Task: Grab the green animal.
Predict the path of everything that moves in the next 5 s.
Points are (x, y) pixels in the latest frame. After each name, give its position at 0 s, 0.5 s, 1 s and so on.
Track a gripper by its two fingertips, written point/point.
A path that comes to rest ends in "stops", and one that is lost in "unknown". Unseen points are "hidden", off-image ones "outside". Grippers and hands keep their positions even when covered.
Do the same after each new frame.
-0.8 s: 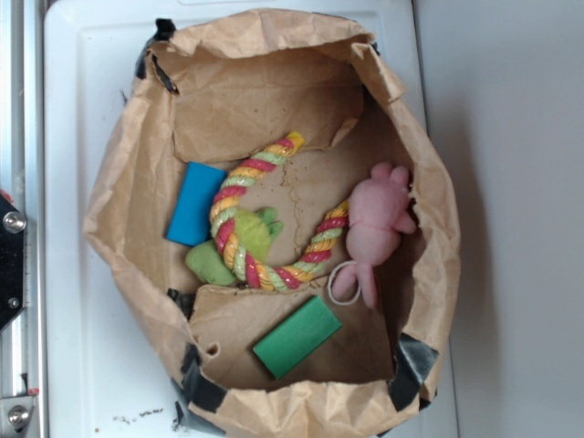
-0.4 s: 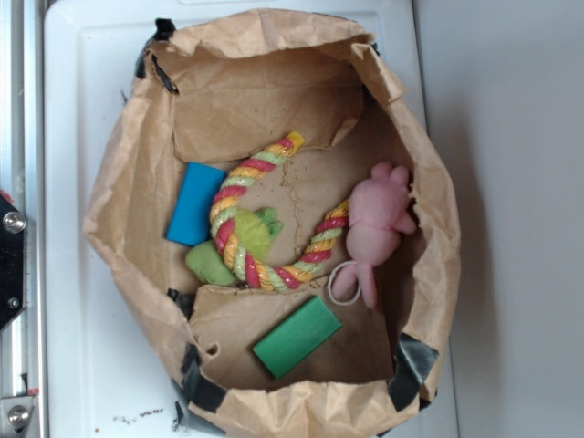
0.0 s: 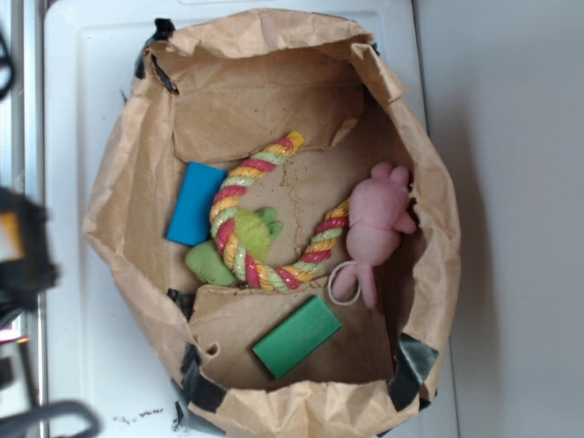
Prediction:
black robot gripper: outside (228, 196)/(228, 278) (268, 184)/(268, 263) (315, 164)/(315, 242) (351, 146)/(356, 224) (353, 148)/(357, 225) (297, 156)/(302, 233) (234, 160)/(241, 237) (182, 167)/(194, 243) (174, 179)/(190, 252) (187, 187)/(205, 257)

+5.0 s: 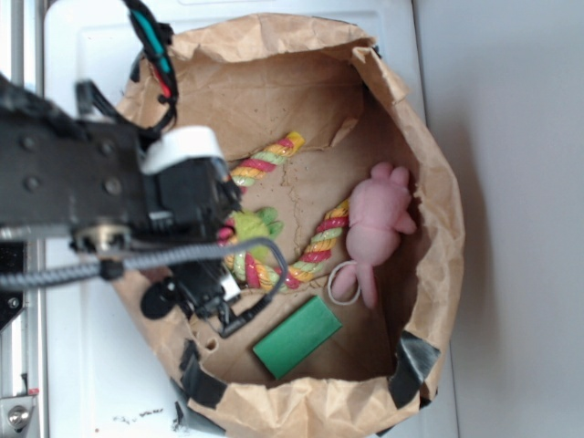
multicolored twisted rope: (271, 224) (271, 224) (271, 224) (271, 224) (271, 224) (268, 224) (268, 224) (278, 220) (295, 212) (299, 209) (292, 209)
black robot gripper: (187, 187)/(205, 257) (202, 196)/(223, 264) (217, 205)/(241, 271) (226, 216)/(250, 278) (226, 219)/(250, 279) (219, 222)/(242, 279) (223, 230)/(239, 269) (242, 233)/(255, 263) (270, 235)/(281, 264) (269, 241)/(280, 270) (249, 246)/(259, 276)

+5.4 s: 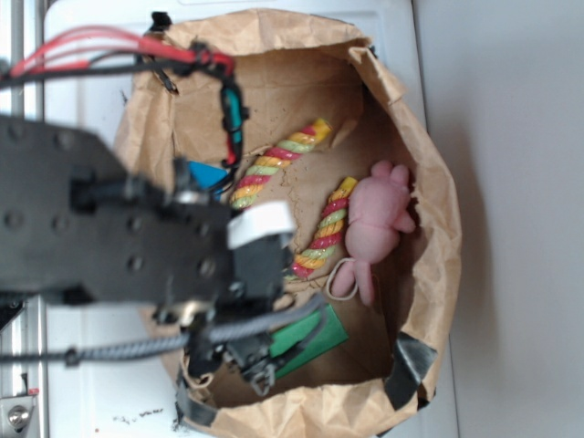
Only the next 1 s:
black robot gripper: (232, 251)/(243, 280) (267, 238)/(276, 268) (287, 230)/(296, 261)

